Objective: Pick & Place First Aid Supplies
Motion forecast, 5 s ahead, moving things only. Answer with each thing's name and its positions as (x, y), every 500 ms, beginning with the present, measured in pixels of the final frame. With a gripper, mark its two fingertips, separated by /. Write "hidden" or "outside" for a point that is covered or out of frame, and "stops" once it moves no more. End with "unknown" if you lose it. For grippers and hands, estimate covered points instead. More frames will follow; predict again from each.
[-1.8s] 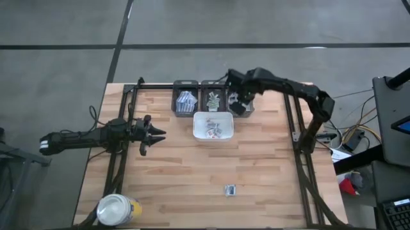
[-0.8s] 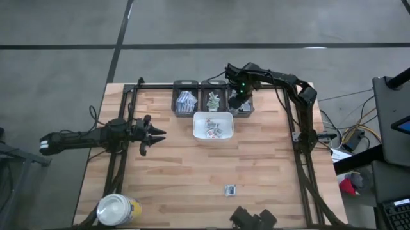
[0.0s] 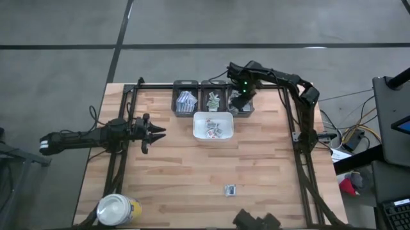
robot's right gripper: (243, 105)/(245, 103) (248, 118)/(251, 116) (243, 154)/(244, 151) (233, 181)/(234, 176) (233, 187)/(233, 181) (233, 186)/(233, 181) (235, 186)/(235, 181) (237, 185)/(237, 181) (244, 183)/(244, 180) (241, 189)/(241, 184) (242, 188)/(243, 183)

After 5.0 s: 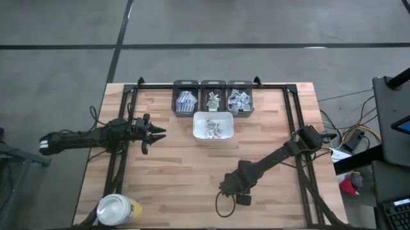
robot's right gripper: (242, 188)/(243, 183) (242, 188)/(243, 183) (241, 186)/(241, 181) (241, 184)/(241, 183) (248, 186)/(248, 186) (236, 159)/(236, 159) (238, 112)/(238, 112) (242, 98)/(242, 98) stops

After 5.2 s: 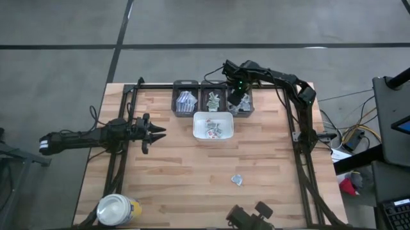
robot's right gripper: (239, 97)/(240, 95) (243, 100)/(246, 98) (239, 129)/(240, 127) (247, 158)/(248, 156) (242, 170)/(245, 165) (241, 173)/(245, 170) (240, 178)/(244, 175) (239, 180)/(244, 177) (240, 180)/(244, 177) (243, 178)/(246, 177) (248, 175)/(248, 175)

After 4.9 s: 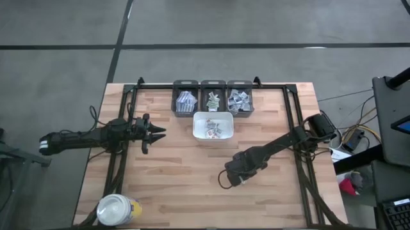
small blue-white packet: (240, 179) hidden (225, 134) hidden hidden hidden (236, 96) stops
robot's right gripper: (246, 177)/(246, 176) (251, 174)/(251, 173) (227, 144)/(227, 144) (232, 102)/(232, 102) (243, 94)/(243, 94) (243, 100)/(243, 100) (241, 102)/(241, 101) (242, 102)/(244, 99) (246, 101)/(249, 98) (243, 108)/(245, 105) (253, 125)/(255, 122)

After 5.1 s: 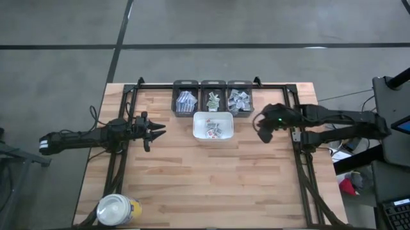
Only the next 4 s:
robot's right gripper: (256, 125)/(258, 123) (266, 126)/(267, 123) (263, 125)/(264, 123) (259, 129)/(259, 127) (260, 129)/(260, 126) (257, 131)/(258, 128) stops

